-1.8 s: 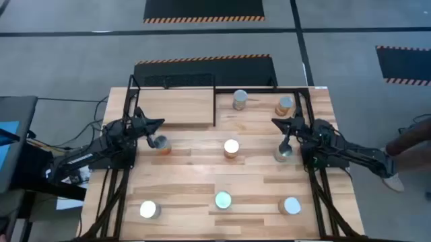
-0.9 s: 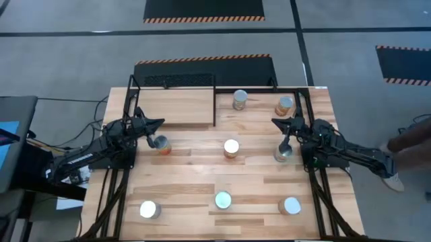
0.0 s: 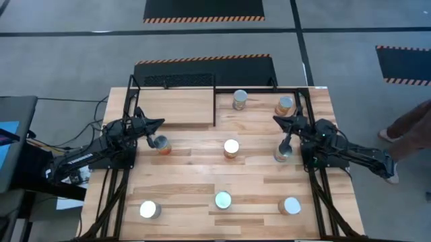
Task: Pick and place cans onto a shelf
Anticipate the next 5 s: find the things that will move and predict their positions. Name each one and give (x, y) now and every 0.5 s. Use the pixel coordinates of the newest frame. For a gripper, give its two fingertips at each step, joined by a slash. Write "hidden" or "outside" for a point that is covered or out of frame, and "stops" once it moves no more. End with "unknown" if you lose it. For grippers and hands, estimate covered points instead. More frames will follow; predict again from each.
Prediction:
orange-labelled can: (231, 149) (231, 149) (231, 149) (231, 149) (231, 149) (231, 148) (230, 147) (230, 146) (227, 142) (214, 128) (198, 100)
robot's right gripper: (273, 117)/(273, 116) (291, 107)/(291, 106) (281, 91)/(281, 91) (251, 95)/(251, 95) (244, 117)/(244, 117) (237, 129)/(237, 129) (232, 158)/(231, 154) (232, 152)/(232, 145) (232, 148)/(232, 148) (213, 139)/(213, 139) (200, 102)/(200, 101)

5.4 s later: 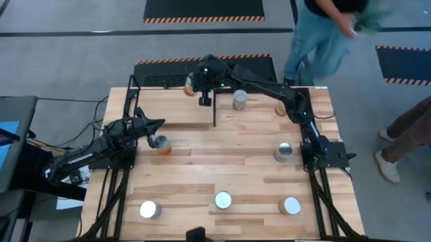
orange-labelled can: (192, 85) (198, 90) (198, 91) (198, 91) (199, 91) (199, 91) stops
robot's right gripper: (194, 88)/(194, 88) (197, 94)/(197, 94) (198, 93)/(198, 93) (198, 91)/(198, 91) (198, 95)/(198, 95) (197, 93)/(197, 93) (200, 94)/(200, 92) (199, 92)/(199, 88) (215, 99)/(215, 99) (216, 114)/(216, 114) (227, 116)/(227, 116)

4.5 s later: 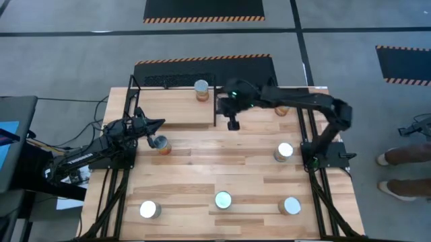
orange-labelled can: (162, 145) (162, 145) (162, 145) (162, 145) (162, 145) (162, 145) (163, 145) (163, 145) (170, 141) stops
robot's left gripper: (165, 121)/(165, 121) (165, 121)/(165, 121) (165, 121)/(165, 121) (165, 122)/(165, 122) (166, 131)/(166, 131) (171, 133)/(171, 135) (165, 144)/(166, 149) (165, 143)/(166, 146) (173, 131)/(173, 131) (173, 136)/(173, 139) (171, 134)/(172, 140)
robot's right gripper: (216, 114)/(216, 114) (227, 116)/(227, 116) (233, 118)/(233, 117) (226, 135)/(226, 135) stops

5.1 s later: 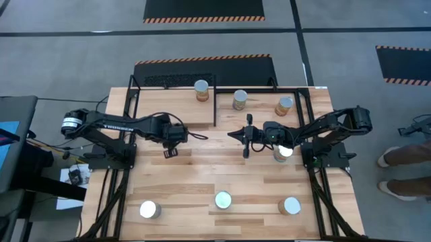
orange-labelled can: (172, 139) (176, 135) (181, 102) (181, 95) (182, 94) stops
robot's left gripper: (172, 135)/(173, 140) (174, 136)/(174, 136) (178, 102)/(178, 102) (180, 99)/(180, 99) (183, 95)/(183, 95) (181, 93)/(181, 93) (182, 90)/(182, 92) (185, 91)/(185, 92) (196, 111)/(196, 111) (198, 124)/(198, 124) (198, 123)/(198, 123)
robot's right gripper: (228, 135)/(228, 134) (228, 135)/(228, 134) (228, 135)/(228, 134) (228, 135)/(228, 134) (228, 135)/(228, 134) (228, 135)/(228, 134) (228, 135)/(228, 135) (228, 136)/(228, 136) (240, 138)/(240, 138) (269, 148)/(270, 147) (280, 154)/(284, 150)

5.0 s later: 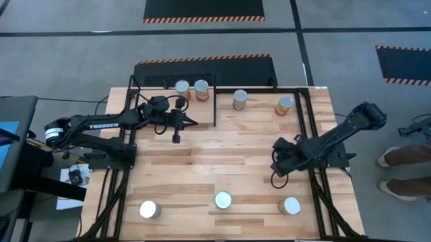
blue and white can: hidden hidden hidden (256, 157) (251, 155) (234, 159) (217, 163) (205, 153) (196, 143) stops
robot's right gripper: (280, 154)/(284, 150) (281, 151)/(282, 149) (265, 156)/(265, 156) (260, 159)/(260, 159) (255, 158)/(255, 157) (241, 166)/(241, 166) (223, 169)/(223, 169) (205, 152)/(205, 152) (198, 147)/(198, 146) (198, 145)/(197, 141) (213, 139)/(213, 138)

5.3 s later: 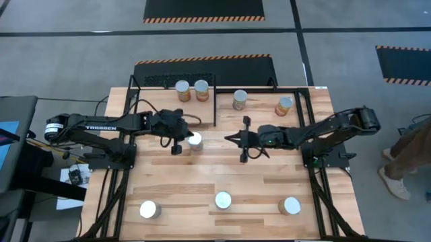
blue and white can: (195, 141) (196, 141) (196, 141) (196, 141) (191, 134) (173, 112) (165, 96) stops
robot's left gripper: (194, 135)/(194, 135) (196, 139)/(196, 144) (199, 138)/(199, 143) (200, 142)/(200, 147) (193, 141)/(193, 141) (166, 114)/(166, 114) (164, 100)/(164, 100) (164, 97)/(164, 97) (164, 95)/(164, 95) (163, 91)/(163, 93) (176, 103)/(176, 103)

